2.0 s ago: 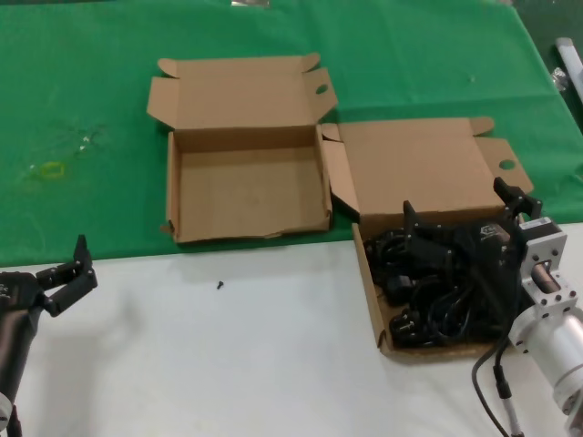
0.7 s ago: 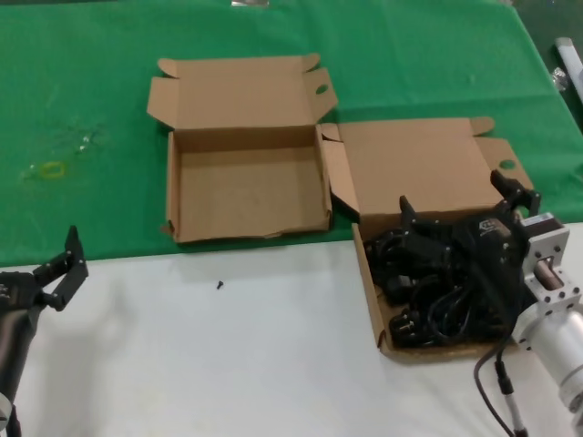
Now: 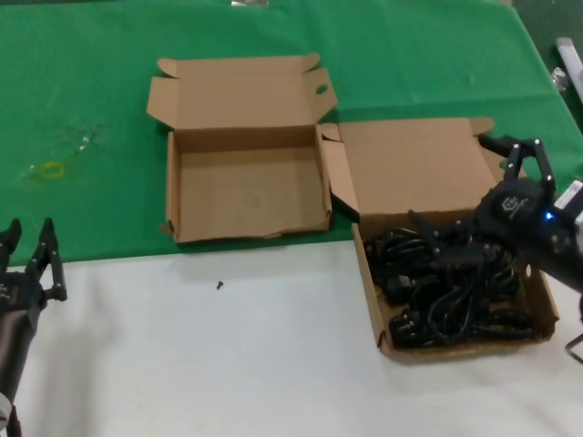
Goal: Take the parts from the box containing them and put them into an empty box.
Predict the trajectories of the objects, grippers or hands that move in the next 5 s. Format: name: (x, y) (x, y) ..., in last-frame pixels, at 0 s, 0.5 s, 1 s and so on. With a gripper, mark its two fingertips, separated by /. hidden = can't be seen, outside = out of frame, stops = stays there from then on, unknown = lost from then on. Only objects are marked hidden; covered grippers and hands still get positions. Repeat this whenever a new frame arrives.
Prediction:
black bundled power cord: (457, 288) (457, 288) (457, 288) (457, 288) (457, 287) (455, 279) (453, 260) (454, 229) (417, 189) (347, 176) (284, 169)
robot's left gripper: (18, 229)/(51, 226) (29, 226)/(41, 226) stops
robot's right gripper: (418, 214)/(485, 141) (452, 265)/(462, 163) (492, 283)/(465, 199) (499, 293)/(468, 215) (497, 297)/(469, 226) (478, 286)/(461, 243) (472, 266)/(464, 245) (477, 230)/(473, 215) (437, 201)/(435, 185) (344, 183)/(342, 167) (275, 176)/(273, 161)

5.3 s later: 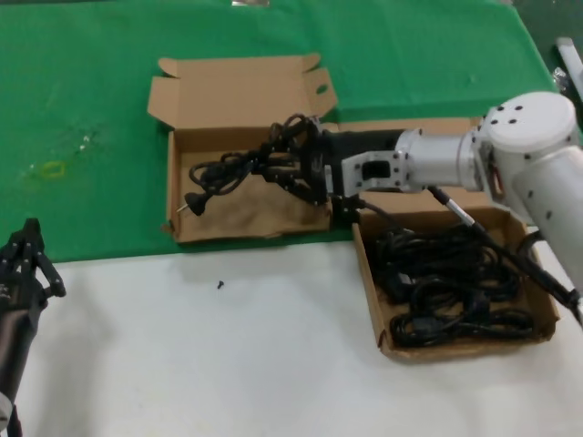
black bundled power cord: (246, 164) (253, 162) (257, 167) (257, 178) stops
robot's left gripper: (32, 226)/(38, 226) (32, 226)/(38, 226) (32, 226)/(38, 226) (32, 226)/(38, 226) (31, 226)/(39, 226) (25, 227)/(44, 226) (4, 233)/(63, 229) outside/(75, 233) outside/(78, 235) outside/(82, 237) outside/(82, 237)
robot's right gripper: (261, 168)/(259, 154) (265, 167)/(263, 152) (268, 172)/(265, 147) (276, 177)/(269, 128) (291, 184)/(281, 106) (293, 193)/(300, 109) (302, 200)/(333, 119) (323, 203)/(377, 135) (358, 205)/(430, 156) (404, 208)/(489, 181) (411, 208)/(498, 185)

